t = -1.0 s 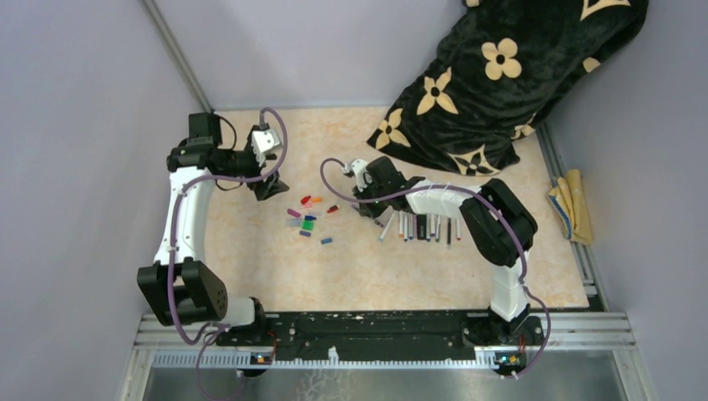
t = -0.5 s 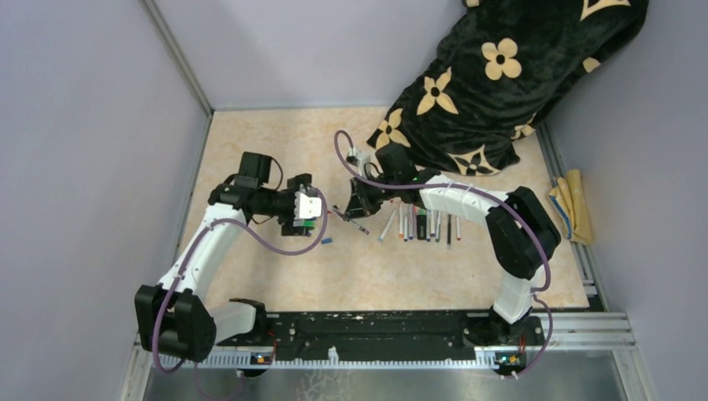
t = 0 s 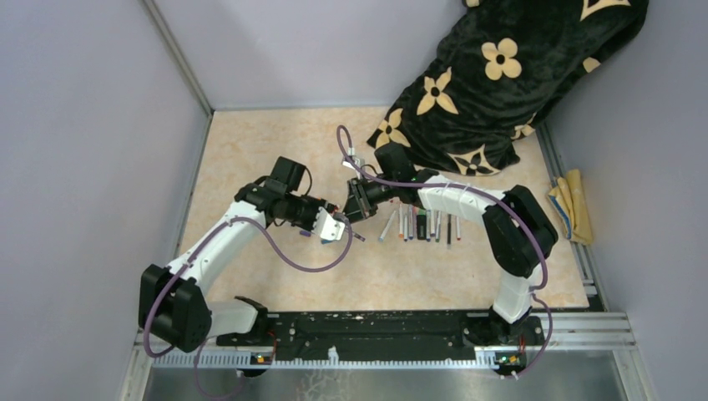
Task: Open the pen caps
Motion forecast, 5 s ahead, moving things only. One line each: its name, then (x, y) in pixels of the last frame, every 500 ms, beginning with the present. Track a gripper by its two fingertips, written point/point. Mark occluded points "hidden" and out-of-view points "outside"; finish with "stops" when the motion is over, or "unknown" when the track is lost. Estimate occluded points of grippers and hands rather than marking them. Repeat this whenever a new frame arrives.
dark slim pen: (351, 229) (351, 229) (360, 234) (371, 239) (372, 217) (370, 214) (358, 216) (345, 219) stops
robot's left gripper: (327, 212)/(324, 222) (325, 217)/(324, 220) (325, 215)/(324, 218) (304, 197)/(303, 200) (315, 205)/(315, 208) (321, 214)/(321, 222) (322, 188)/(326, 211) (269, 153)/(288, 174) (273, 191)/(294, 201) (277, 188)/(298, 199) (277, 187)/(302, 197)
robot's right gripper: (338, 225)/(338, 225) (333, 224)/(335, 224) (334, 227)/(334, 227) (362, 244)/(362, 244) (364, 210)/(365, 210) (366, 205)/(367, 205) (362, 204)/(371, 203) (388, 178)/(418, 177) (491, 199)/(525, 212) (497, 199)/(528, 212) (484, 193)/(517, 201)

